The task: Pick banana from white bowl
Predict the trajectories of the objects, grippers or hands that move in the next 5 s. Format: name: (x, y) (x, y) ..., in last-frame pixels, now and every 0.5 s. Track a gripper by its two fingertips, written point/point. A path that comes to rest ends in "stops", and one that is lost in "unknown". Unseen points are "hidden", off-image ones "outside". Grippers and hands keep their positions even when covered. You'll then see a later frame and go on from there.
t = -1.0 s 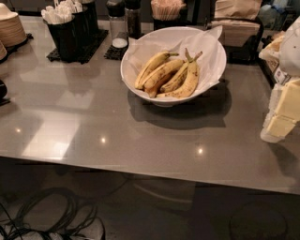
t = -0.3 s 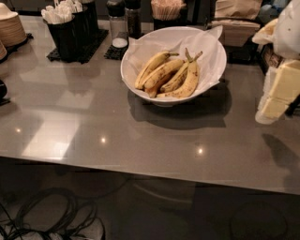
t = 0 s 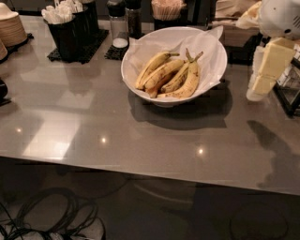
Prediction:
robot gripper: (254, 98)/(237, 24) (234, 75)/(215, 9) (228, 67)/(211, 0) (196, 57)/(178, 1) (180, 52)/(164, 8) (175, 67)/(156, 17) (173, 77)/(152, 26) (171, 85)/(153, 35) (169, 90)/(154, 43) (166, 89)/(154, 53) (166, 89)/(154, 55)

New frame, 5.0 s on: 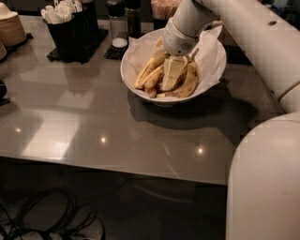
spotted yellow banana: (162, 73) (162, 73) (161, 73) (160, 73) (160, 73) (160, 73) (160, 73) (163, 68) (171, 53) (180, 37) (185, 28)
robot gripper: (166, 89)/(154, 55) (165, 88)/(154, 59) (163, 86)/(155, 63) (162, 86)/(154, 64) (162, 87)/(153, 65) (162, 89)/(153, 66) (161, 89)/(152, 68) (163, 81)/(155, 62) (171, 59)/(165, 43) (181, 42)/(175, 26) (187, 34)/(185, 22)

